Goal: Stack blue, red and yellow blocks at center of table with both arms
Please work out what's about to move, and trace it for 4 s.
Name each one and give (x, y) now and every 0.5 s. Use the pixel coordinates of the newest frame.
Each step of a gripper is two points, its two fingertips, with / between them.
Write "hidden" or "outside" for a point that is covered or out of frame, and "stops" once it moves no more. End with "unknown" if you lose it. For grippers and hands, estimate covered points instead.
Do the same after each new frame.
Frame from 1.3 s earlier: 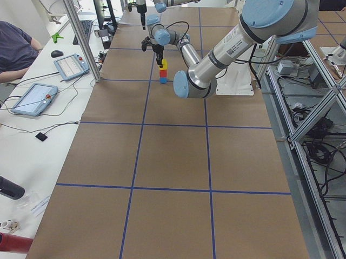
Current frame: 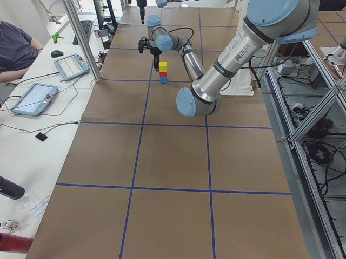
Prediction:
robot's left gripper: (157, 71)/(158, 61) (148, 96)/(151, 86) (126, 149)/(136, 136) (129, 191)/(138, 173) (129, 189)/(135, 171) (134, 177)/(138, 159) (135, 174)/(140, 156) (137, 176)/(142, 157) (139, 177)/(143, 159)
robot's right gripper: (144, 25)/(144, 20) (145, 24)/(145, 19) (146, 18)/(147, 12) (151, 9)/(151, 5) (156, 6)/(157, 2) (156, 3)/outside (159, 2)/outside (167, 3)/outside (168, 3)/outside

